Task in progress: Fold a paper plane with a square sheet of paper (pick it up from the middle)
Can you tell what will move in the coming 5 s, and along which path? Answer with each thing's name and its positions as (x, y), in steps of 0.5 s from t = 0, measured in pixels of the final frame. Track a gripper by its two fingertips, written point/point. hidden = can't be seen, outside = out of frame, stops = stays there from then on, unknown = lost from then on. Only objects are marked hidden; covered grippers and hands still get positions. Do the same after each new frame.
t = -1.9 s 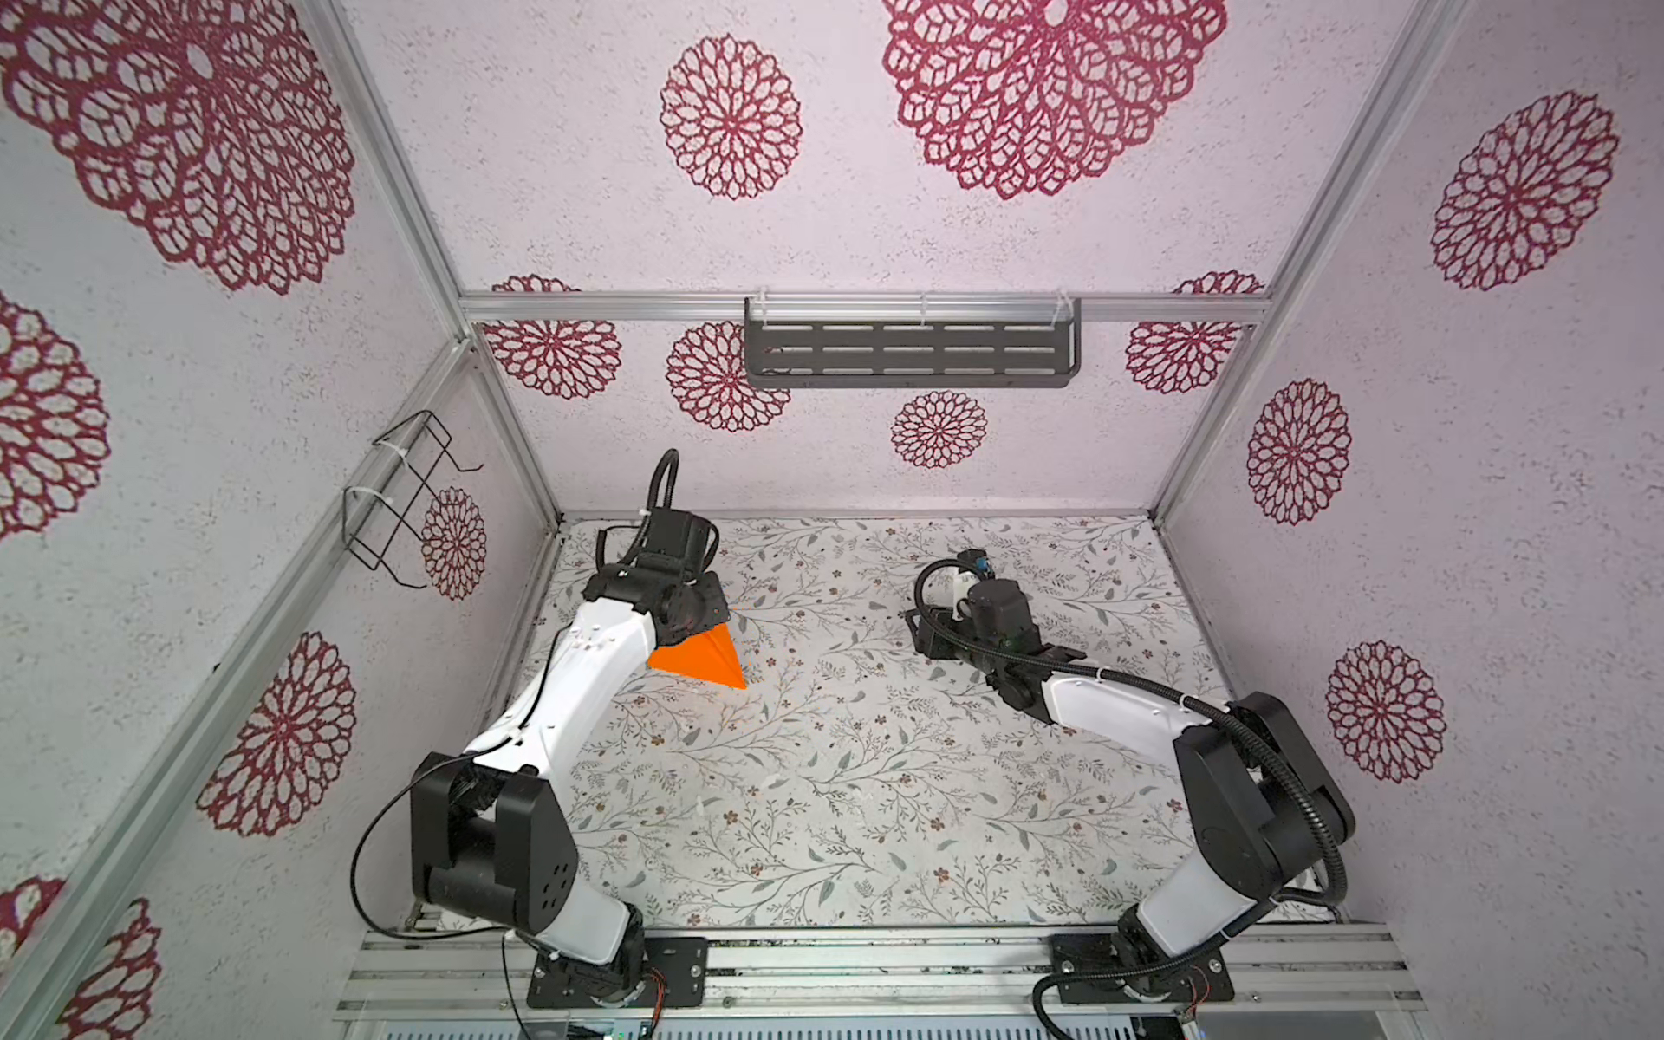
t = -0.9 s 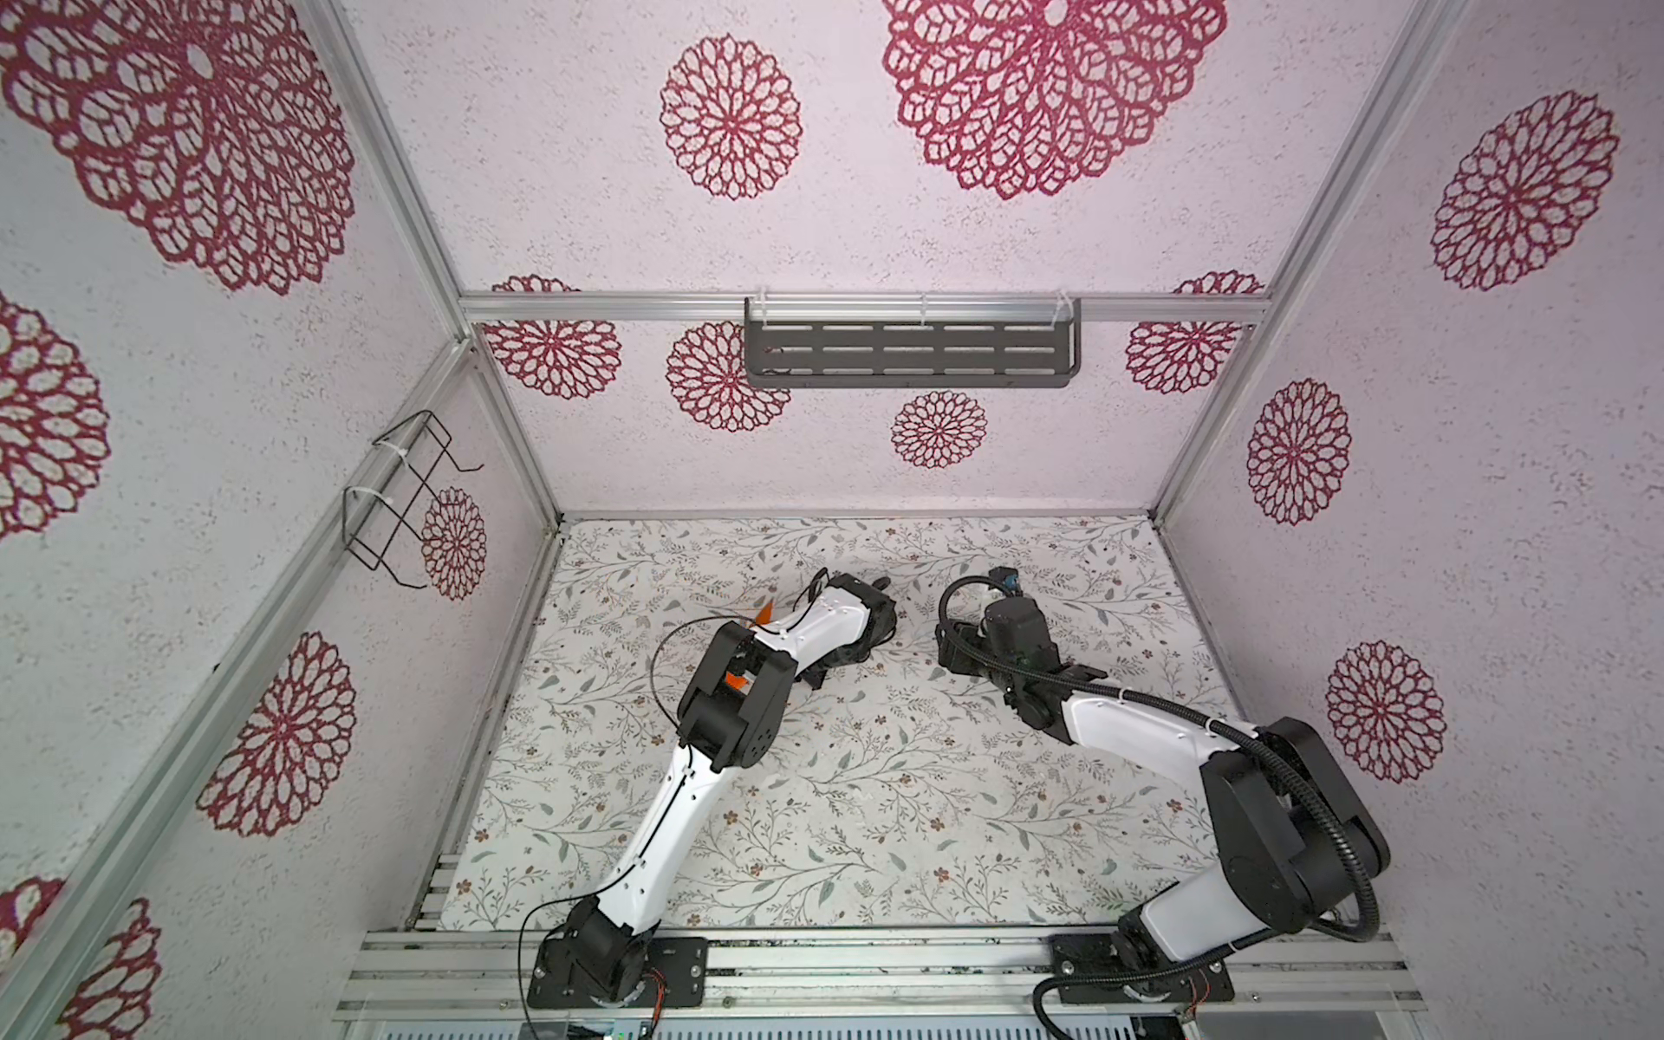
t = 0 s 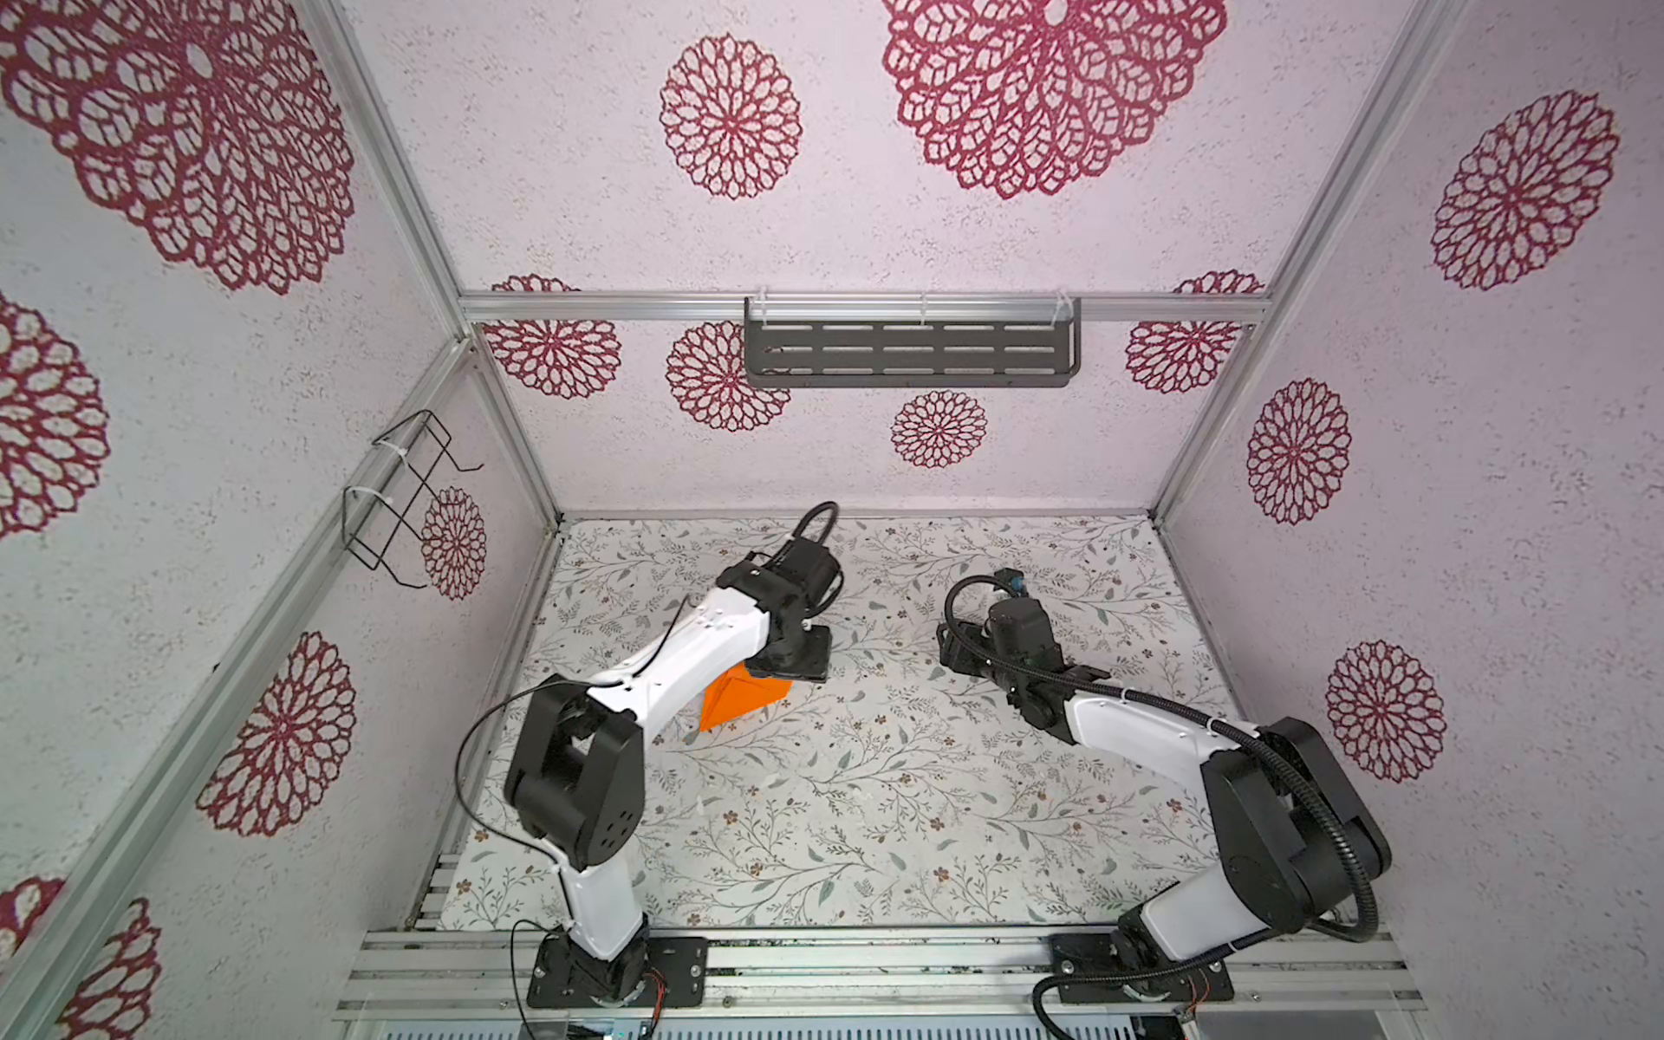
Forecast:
orange folded paper: (744, 686) (745, 669) (745, 660) (769, 662) (792, 661) (793, 660) (795, 660) (799, 660) (808, 660) (828, 662) (856, 651)
robot's left gripper: (779, 668)/(817, 671) (684, 695)/(726, 691) (685, 690)/(714, 686) (716, 691)/(743, 688) (747, 672)/(785, 664) (752, 684)/(781, 671) (774, 683)/(796, 672) (788, 686)/(809, 675) (799, 680)/(806, 677) (824, 679)/(826, 678) (847, 667)/(848, 665)
robot's right gripper: (940, 630)/(975, 637) (919, 638)/(951, 645) (908, 635)/(940, 641) (903, 636)/(934, 642) (875, 644)/(906, 649) (819, 665)/(839, 669) (806, 677)/(816, 679) (804, 687)/(812, 689) (806, 686)/(814, 688) (866, 666)/(885, 679) (858, 661)/(872, 677)

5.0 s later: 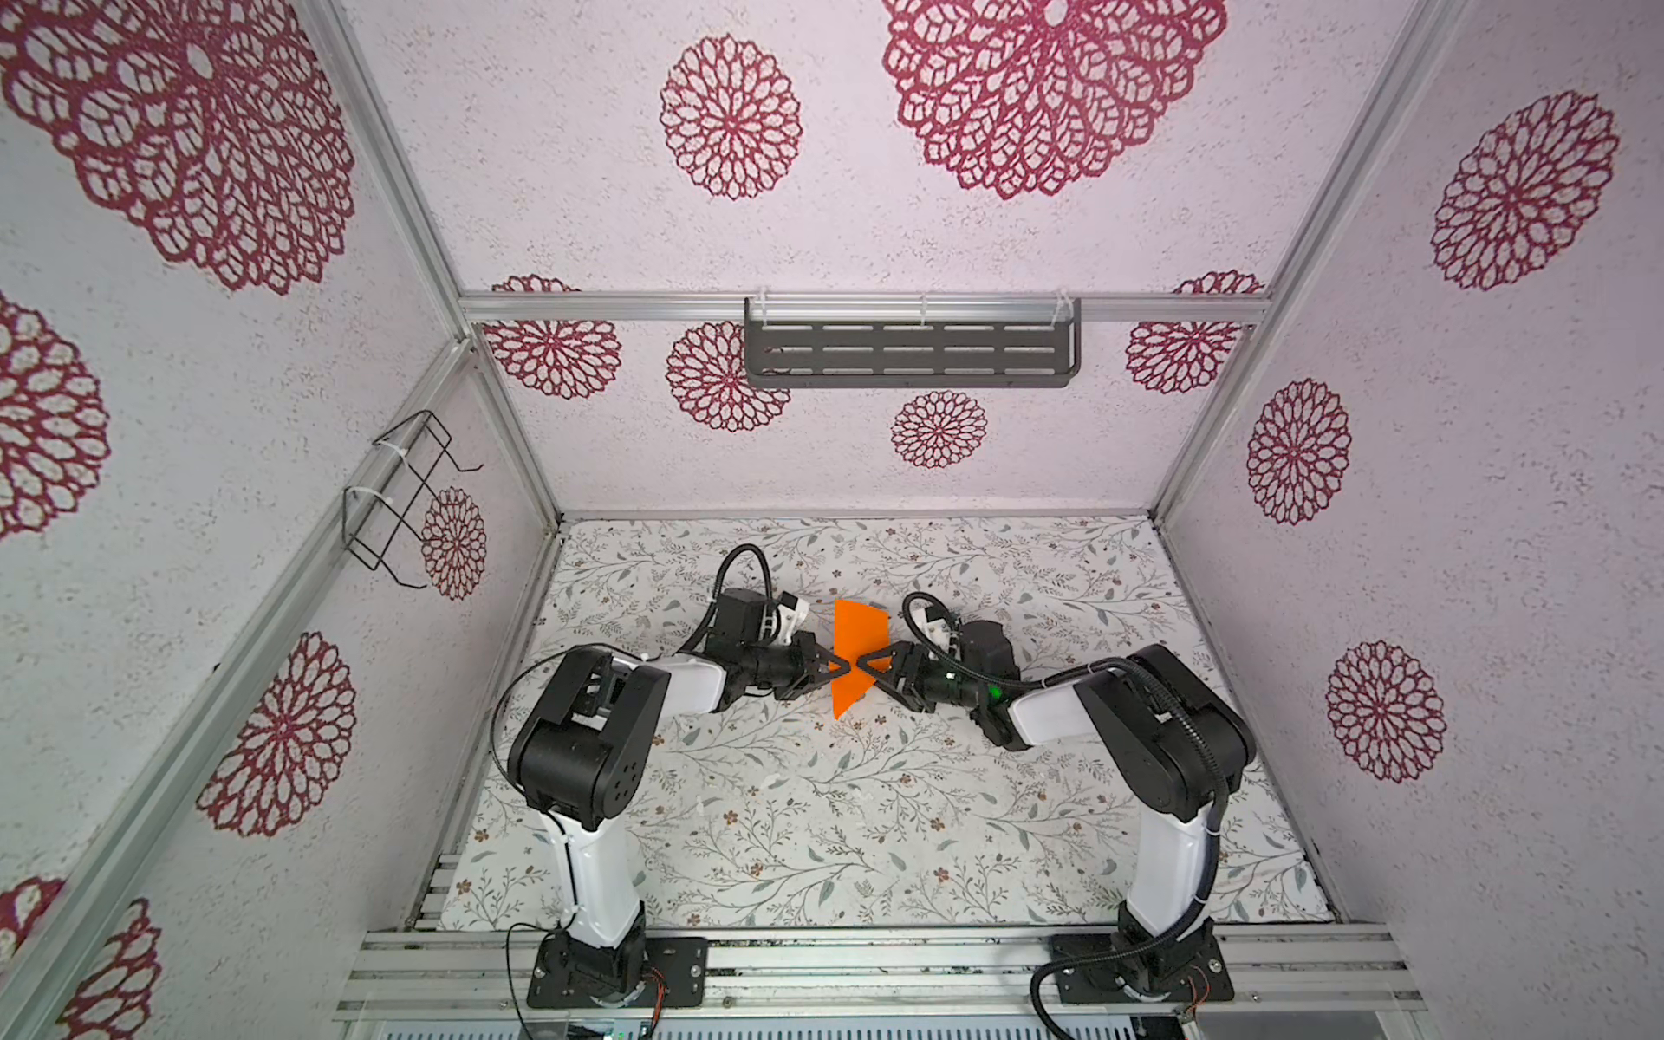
orange folded paper: (858, 650) (863, 663) (861, 679) (853, 681) (850, 681) (847, 681) (844, 681) (844, 680) (856, 670) (870, 657) (875, 656)
robot's left gripper: (847, 668)/(848, 667) (851, 681)/(852, 680) (845, 701)/(850, 697) (833, 702)/(848, 695) (809, 710)/(825, 703) (834, 701)/(840, 699) (823, 708)/(826, 707) (824, 707)/(827, 707) (826, 695)/(843, 692) (826, 689)/(853, 695) (851, 685)/(877, 707)
robot's right gripper: (859, 661)/(872, 677) (870, 664)/(875, 672) (872, 685)/(874, 688) (865, 693)/(867, 695) (861, 693)/(863, 695) (860, 693)/(862, 695) (857, 691)/(862, 695) (849, 695)/(853, 698) (864, 690)/(865, 691) (885, 681)/(886, 682) (889, 680)/(890, 680)

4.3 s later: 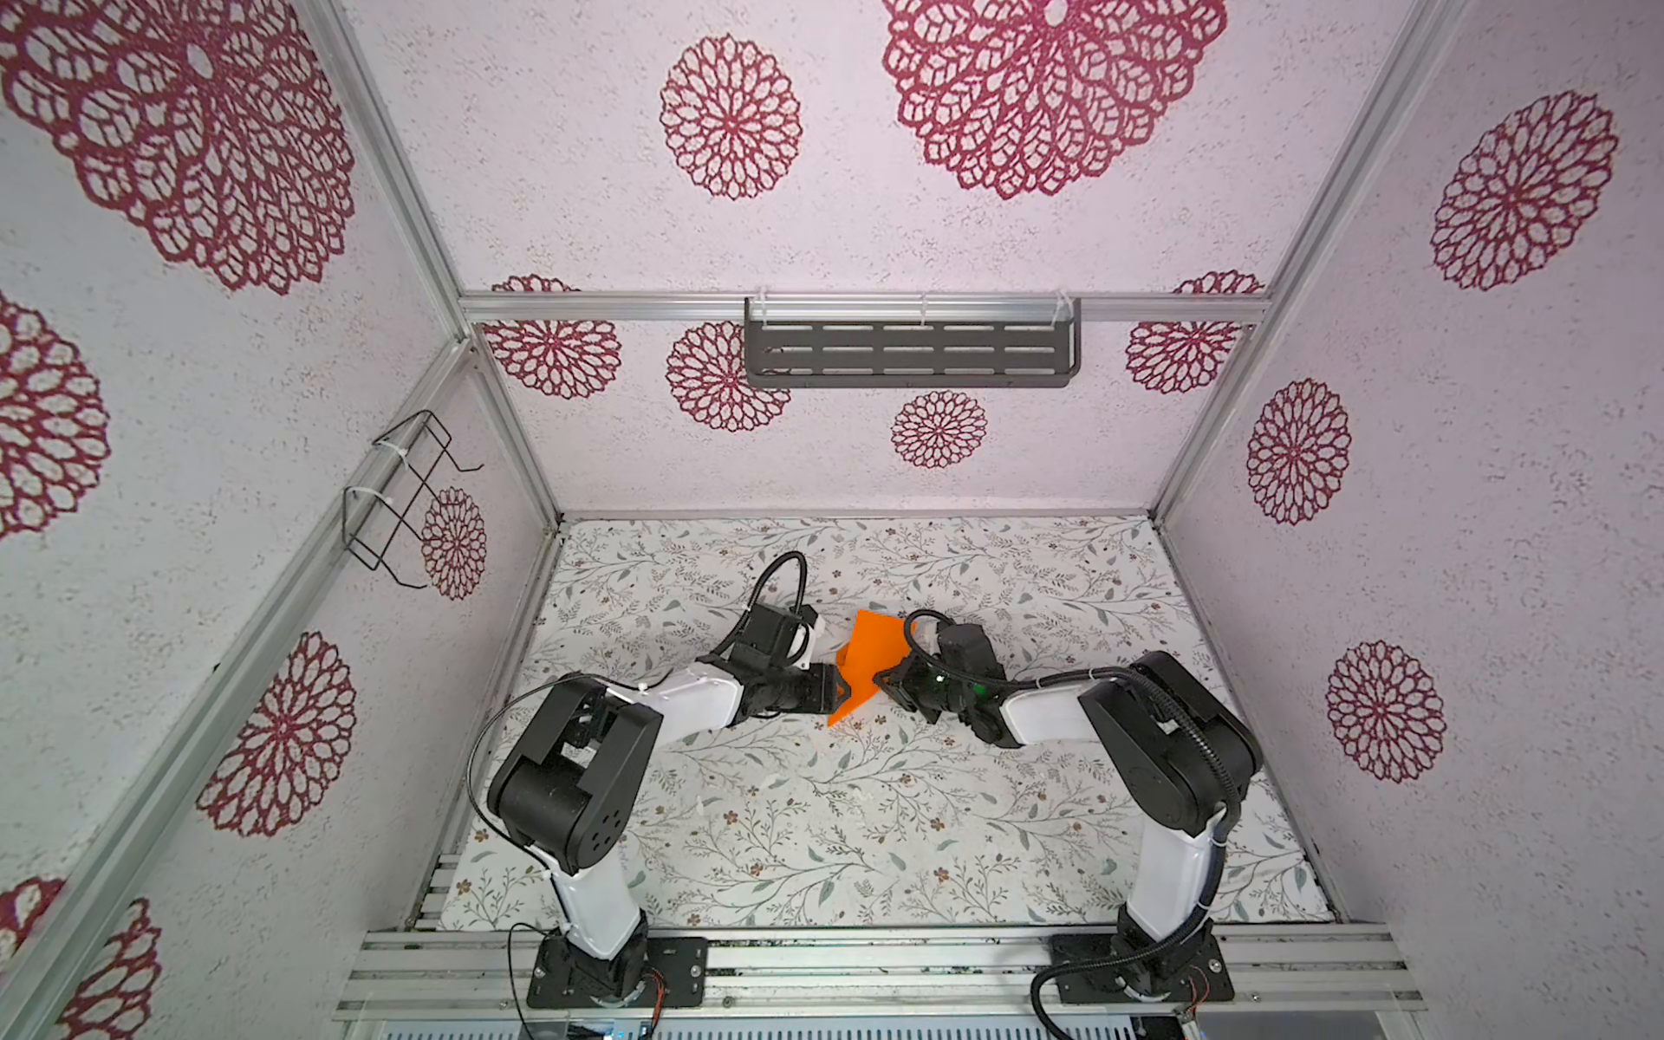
robot's left gripper: (825, 692)/(850, 693) (845, 692)/(874, 712) (849, 686)/(875, 710) (851, 687)/(872, 708) (856, 683)/(876, 703) (857, 687)/(873, 704) (861, 695)/(869, 703) stops
robot's right gripper: (876, 677)/(877, 678) (889, 682)/(889, 683) (888, 674)/(889, 676) (874, 663)/(877, 668) (875, 675)/(877, 678) (872, 674)/(874, 678) (869, 669)/(875, 678) (880, 674)/(884, 680) (880, 674)/(884, 680) (890, 660)/(910, 684) (907, 659)/(928, 671)

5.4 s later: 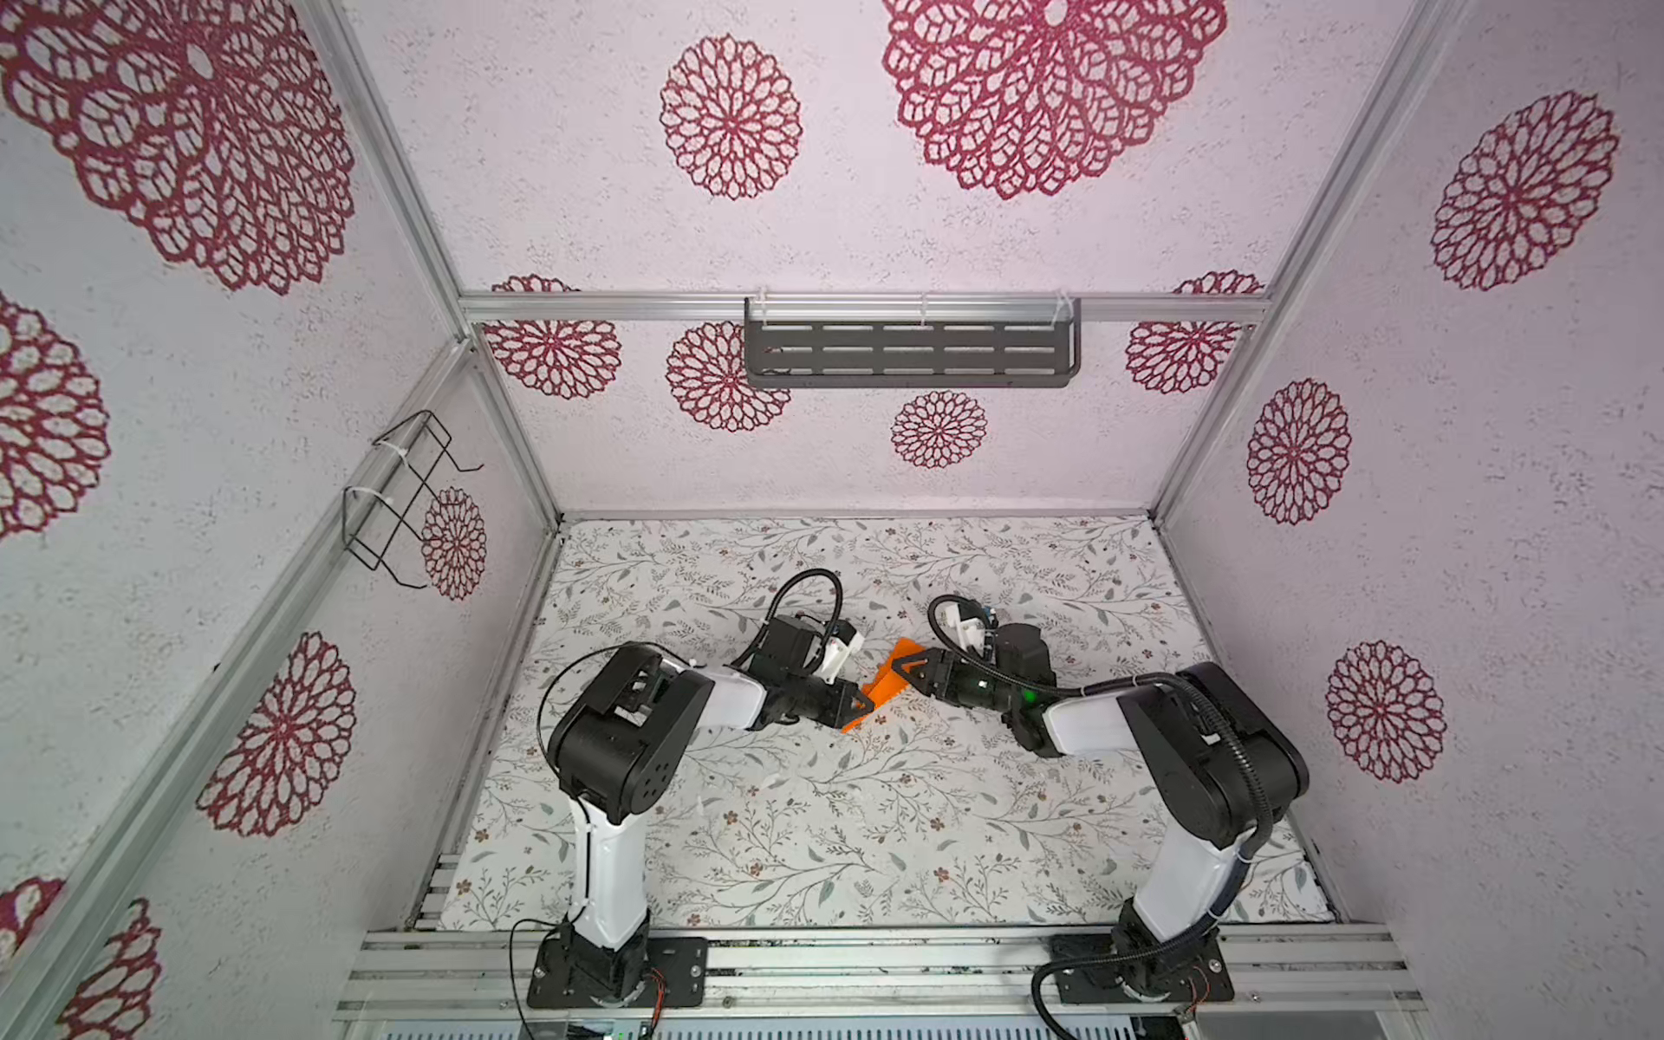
robot's left gripper: (870, 706)/(871, 706) (865, 703)/(866, 703) (860, 701)/(864, 701) (859, 701)/(864, 700) (857, 700)/(858, 700) (856, 699)/(857, 699) (856, 698)/(856, 698) (854, 698)/(859, 696) (845, 702)/(850, 700) (840, 706)/(844, 704) (842, 685)/(846, 684)
robot's right gripper: (892, 665)/(908, 671) (872, 676)/(886, 680) (864, 675)/(876, 678) (859, 674)/(870, 677) stops

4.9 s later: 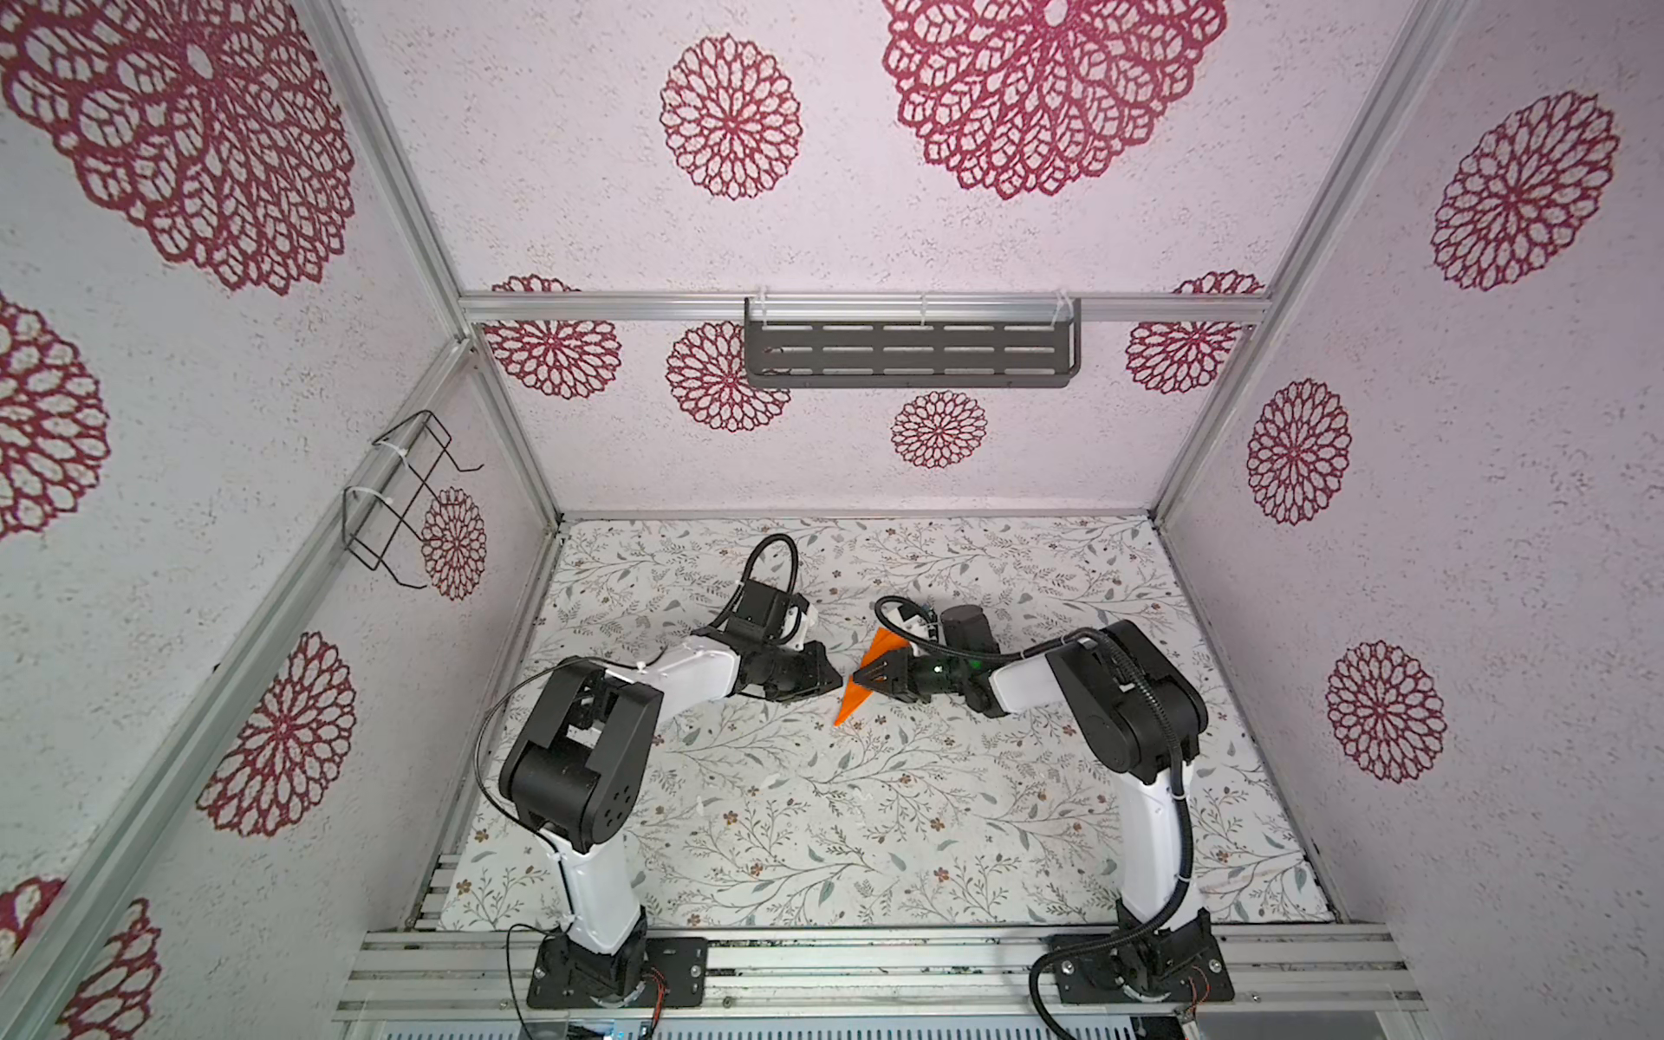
robot's left gripper: (837, 685)/(842, 683) (856, 697)/(857, 697) (852, 705)/(852, 704) (838, 732)/(839, 732) (847, 697)/(848, 697) (853, 704)/(853, 704) stops
robot's right gripper: (855, 678)/(863, 682) (856, 678)/(863, 682) (857, 678)/(864, 682) (857, 678)/(864, 682) (855, 678)/(862, 682) (857, 678)/(862, 682) (876, 657)/(882, 660) (874, 658)/(880, 662) (902, 642)/(905, 645) (931, 631)/(934, 634) (870, 665)/(872, 666)

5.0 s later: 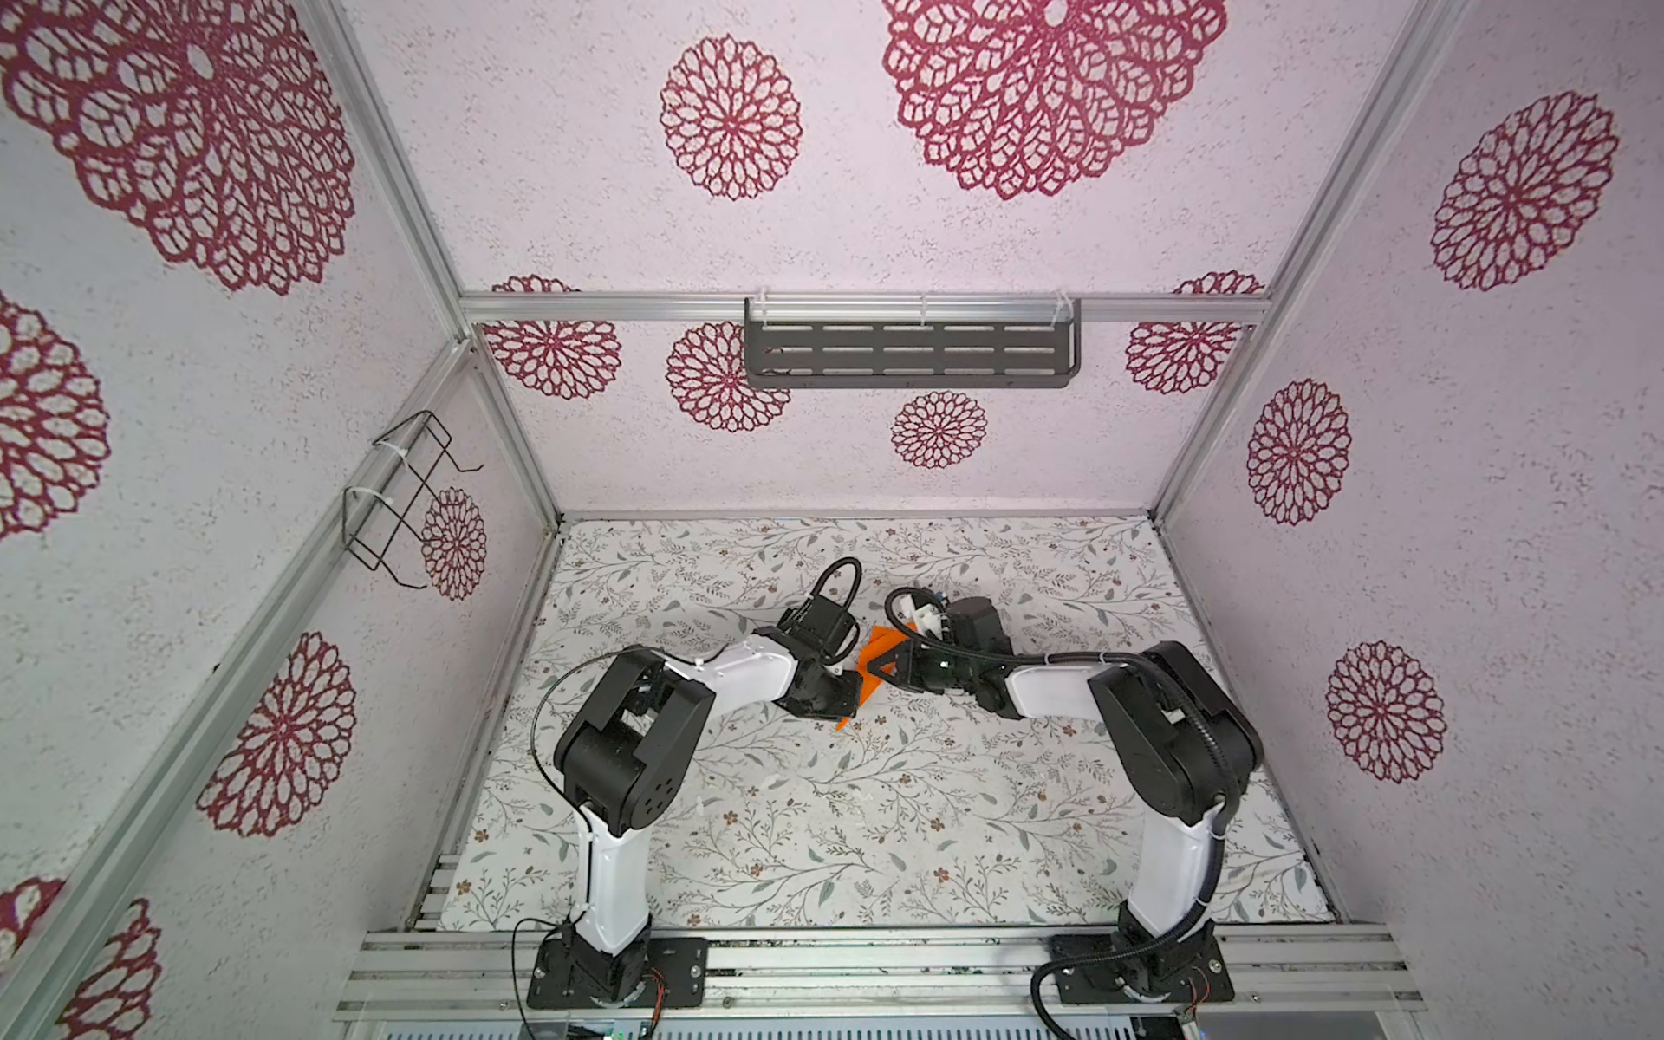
robot's left gripper: (846, 711)/(847, 711) (846, 711)/(847, 711) (846, 711)/(847, 711) (846, 711)/(846, 712) (846, 711)/(847, 711) (860, 694)/(864, 695) (852, 710)/(854, 710) (845, 734)/(846, 735) (842, 738)/(846, 739) (835, 760)/(840, 761) (811, 726)/(829, 730)
robot's right gripper: (870, 665)/(872, 666) (873, 670)/(874, 670) (927, 629)/(928, 630) (880, 656)/(881, 656) (867, 674)/(869, 675) stops

